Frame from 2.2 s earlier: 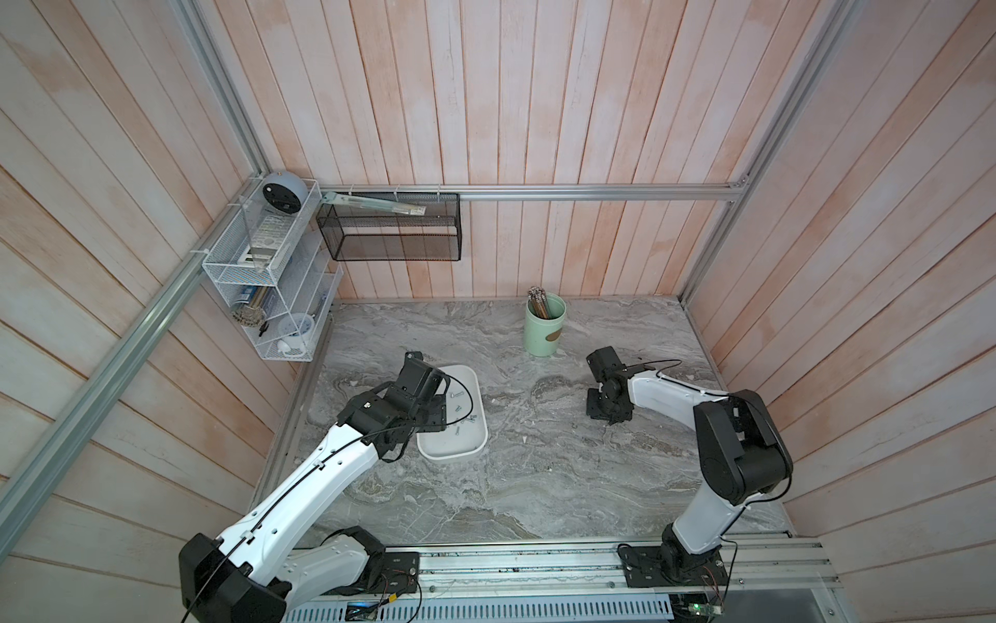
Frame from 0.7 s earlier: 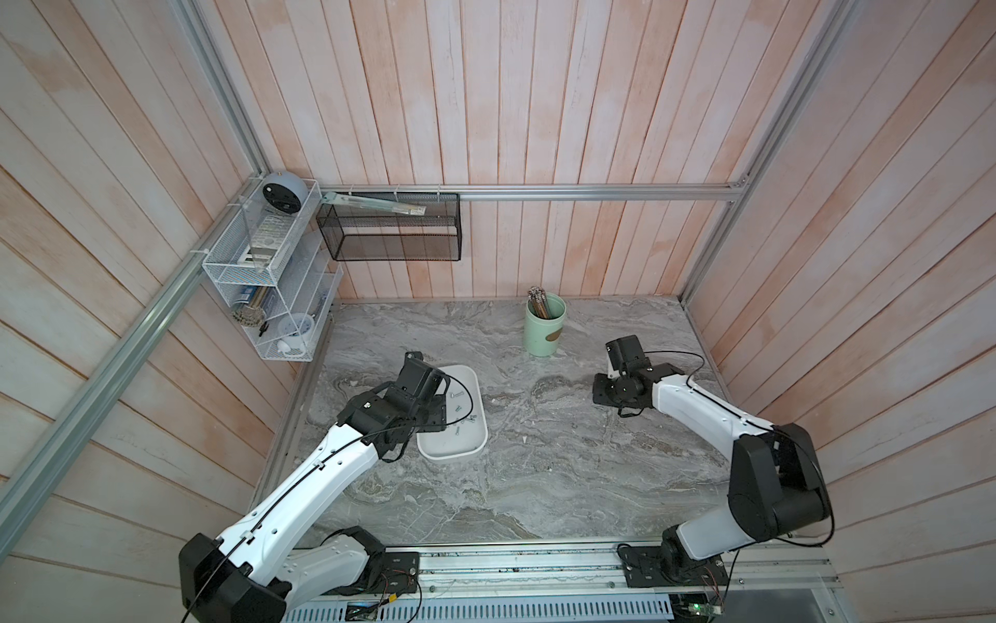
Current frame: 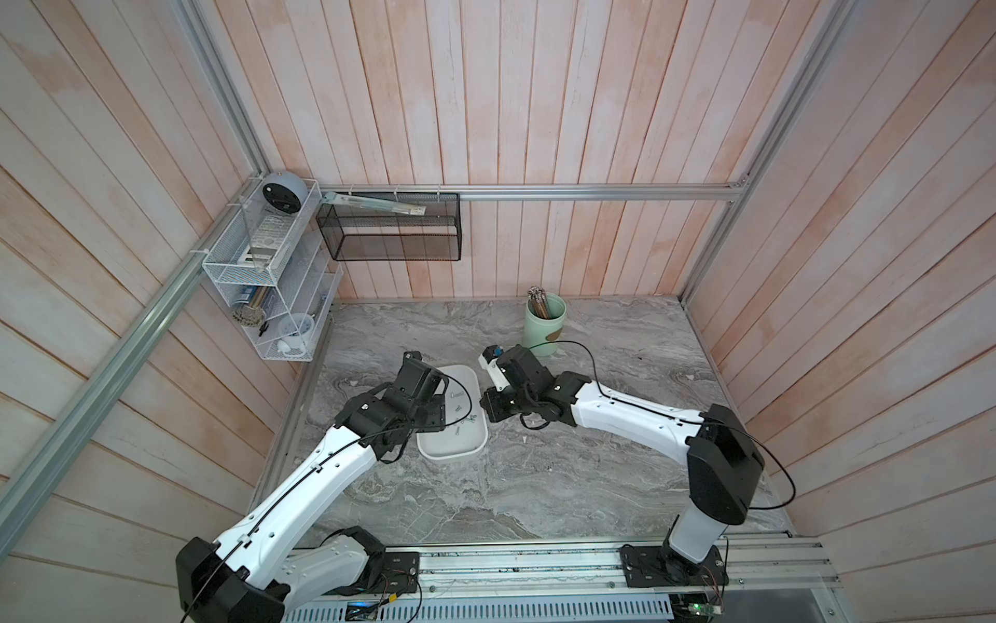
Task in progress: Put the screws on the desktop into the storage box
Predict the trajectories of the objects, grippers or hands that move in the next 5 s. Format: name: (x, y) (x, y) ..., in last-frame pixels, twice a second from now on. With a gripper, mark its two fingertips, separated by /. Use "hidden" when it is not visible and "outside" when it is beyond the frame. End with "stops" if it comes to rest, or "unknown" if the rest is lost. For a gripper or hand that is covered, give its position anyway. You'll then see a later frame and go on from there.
left gripper: (437, 422)/(440, 428) (437, 423)/(440, 429) (480, 420)/(483, 426) (557, 415)/(560, 421) (594, 414)/(595, 421) (600, 417)/(601, 424) (607, 419)/(607, 427) (607, 417)/(607, 425) (605, 417)/(605, 425) (602, 421)/(602, 428) (596, 421)/(598, 428)
right gripper: (487, 416)/(489, 411) (469, 423)/(470, 416) (543, 404)/(543, 396) (624, 397)/(624, 389) (640, 403)/(640, 395) (635, 404)/(636, 397) (630, 405)/(632, 399) stops

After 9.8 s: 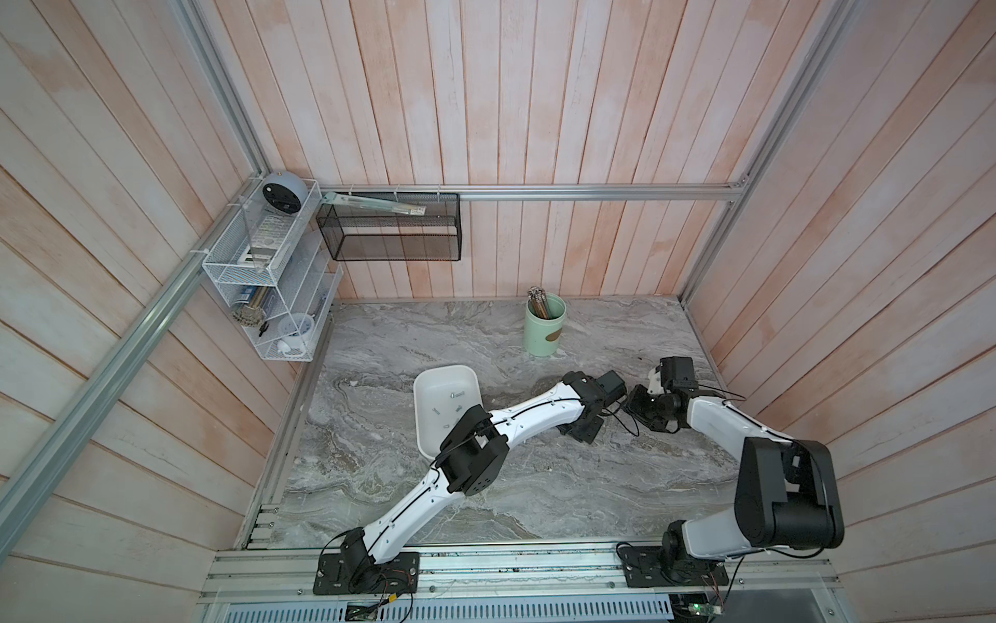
left gripper: (585, 435)/(587, 441) (585, 435)/(587, 441) (585, 435)/(587, 441) (584, 436)/(585, 442) (584, 438)/(585, 442) (584, 441)/(585, 444) (584, 441)/(585, 444) (577, 430)/(579, 433) (484, 401)/(487, 404) (441, 402)/(446, 405) (412, 392)/(426, 396)
right gripper: (621, 408)/(622, 403) (621, 408)/(622, 403) (621, 408)/(622, 403) (621, 408)/(622, 403) (621, 408)/(622, 403) (621, 408)/(622, 403) (621, 408)/(622, 403) (618, 408)/(619, 403) (618, 408)/(619, 403) (621, 405)/(623, 399) (632, 394)/(641, 383)

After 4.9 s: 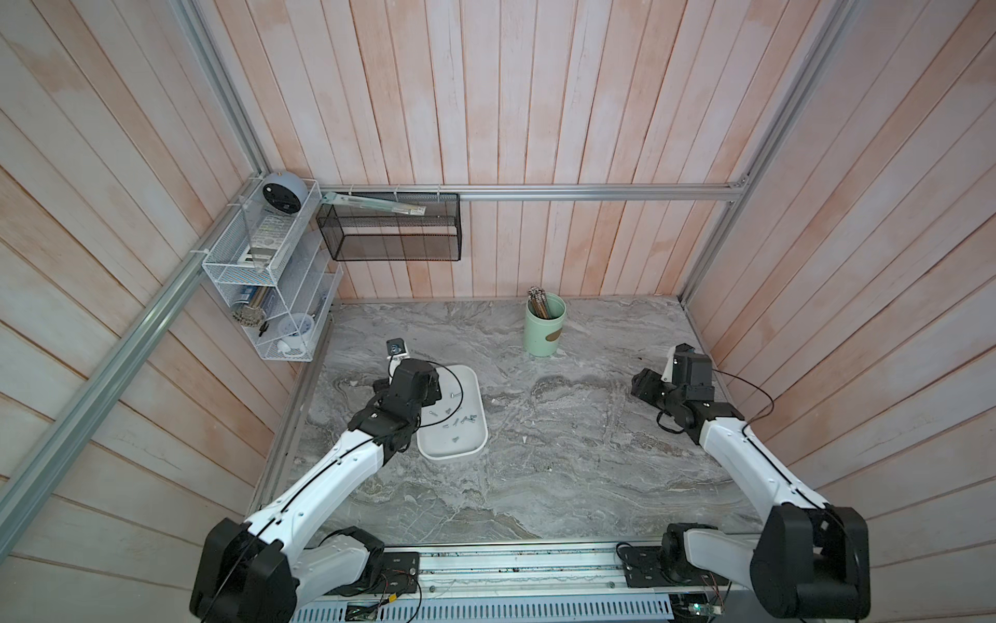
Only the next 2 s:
left gripper: (426, 389)/(436, 394) (355, 403)/(388, 401) (349, 389)/(392, 383) (356, 382)/(400, 375) (347, 383)/(388, 371)
right gripper: (632, 392)/(637, 380) (635, 398)/(657, 396) (641, 375)/(669, 377) stops

